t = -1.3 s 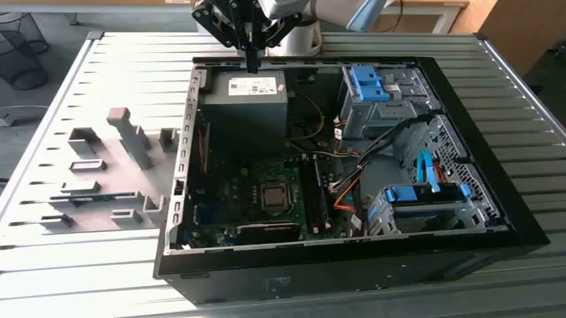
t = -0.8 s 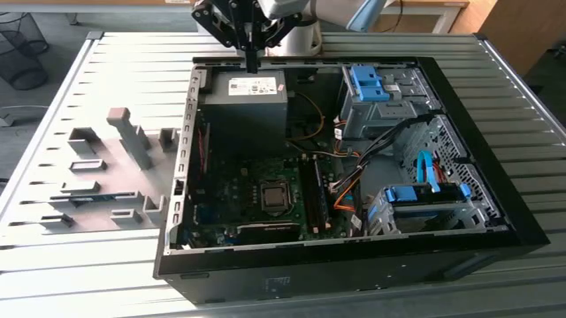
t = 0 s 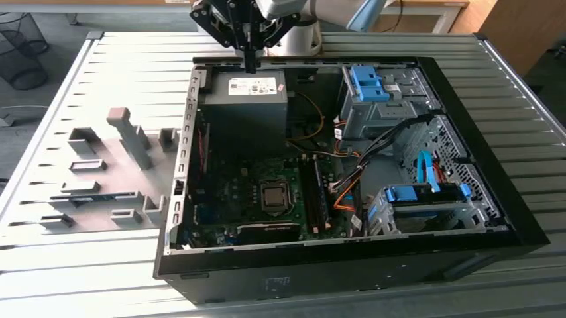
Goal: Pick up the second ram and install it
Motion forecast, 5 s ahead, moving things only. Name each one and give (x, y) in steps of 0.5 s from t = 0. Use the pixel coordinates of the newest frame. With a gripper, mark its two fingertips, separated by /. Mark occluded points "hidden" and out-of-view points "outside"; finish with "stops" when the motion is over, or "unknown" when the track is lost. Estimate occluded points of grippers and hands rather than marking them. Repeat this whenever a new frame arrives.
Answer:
gripper: (253, 77)/(253, 77) (252, 77)/(252, 77) (251, 77)/(251, 77) (250, 77)/(250, 77) (250, 78)/(250, 78) (249, 78)/(249, 78) (248, 78)/(248, 78) (247, 78)/(247, 78) (246, 78)/(246, 78) stops

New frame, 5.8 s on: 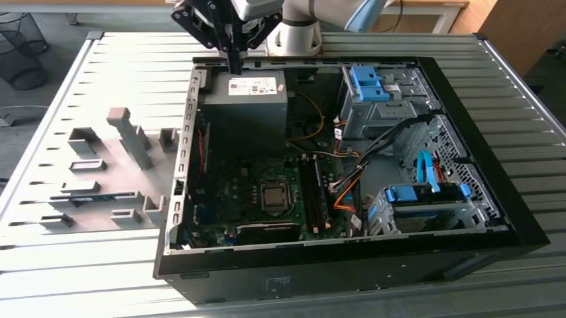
gripper: (238, 78)/(238, 78) (236, 79)/(236, 79) (234, 79)/(234, 79) (232, 79)/(232, 79) (230, 79)/(230, 79) (229, 79)/(229, 79) (227, 79)/(227, 79) (225, 79)/(225, 79) (223, 79)/(223, 79) stops

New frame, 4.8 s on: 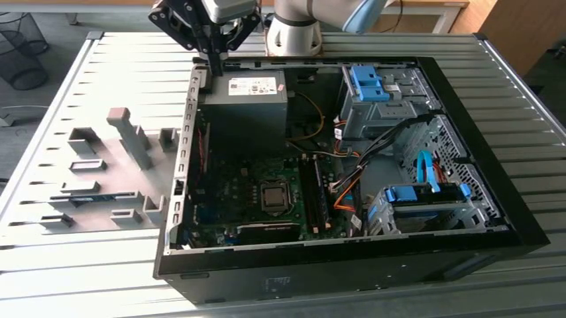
gripper: (220, 80)/(220, 80) (218, 80)/(218, 80) (216, 80)/(216, 80) (214, 80)/(214, 80) (212, 80)/(212, 80) (210, 80)/(210, 80) (208, 81)/(207, 81) (206, 81)/(205, 81) (203, 81)/(203, 81) (201, 81)/(201, 81) (199, 81)/(199, 81)

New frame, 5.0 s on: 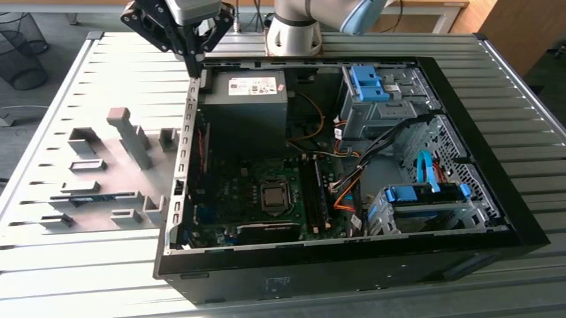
gripper: (199, 81)/(199, 81) (196, 81)/(196, 81) (194, 81)/(194, 81) (192, 81)/(192, 81) (189, 82)/(189, 82) (184, 82)/(184, 82) (180, 82)/(180, 82) (177, 82)/(177, 82) (175, 82)/(175, 82) (172, 82)/(172, 82) (170, 83)/(170, 83)

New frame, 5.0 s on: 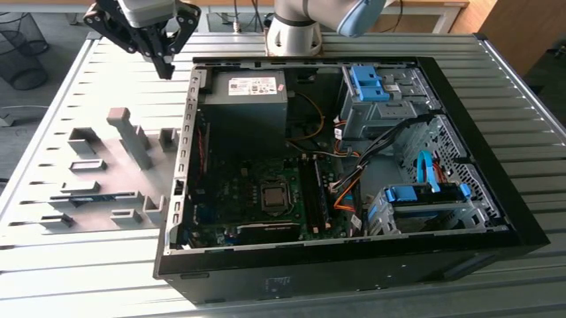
gripper: (170, 83)/(170, 83) (167, 83)/(167, 83) (164, 83)/(164, 83) (162, 83)/(162, 83) (157, 83)/(156, 83) (150, 87)/(150, 87) (146, 91)/(146, 91) (141, 93)/(140, 93) (134, 96)/(133, 96) (127, 99)/(127, 99) (119, 103)/(119, 103)

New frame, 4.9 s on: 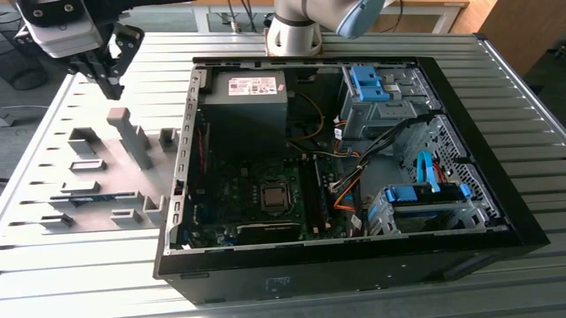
gripper: (121, 102)/(121, 102) (106, 104)/(106, 104) (91, 107)/(90, 107) (80, 113)/(80, 113) (75, 119)/(75, 119) (71, 121)/(71, 121) (62, 122)/(62, 122) stops

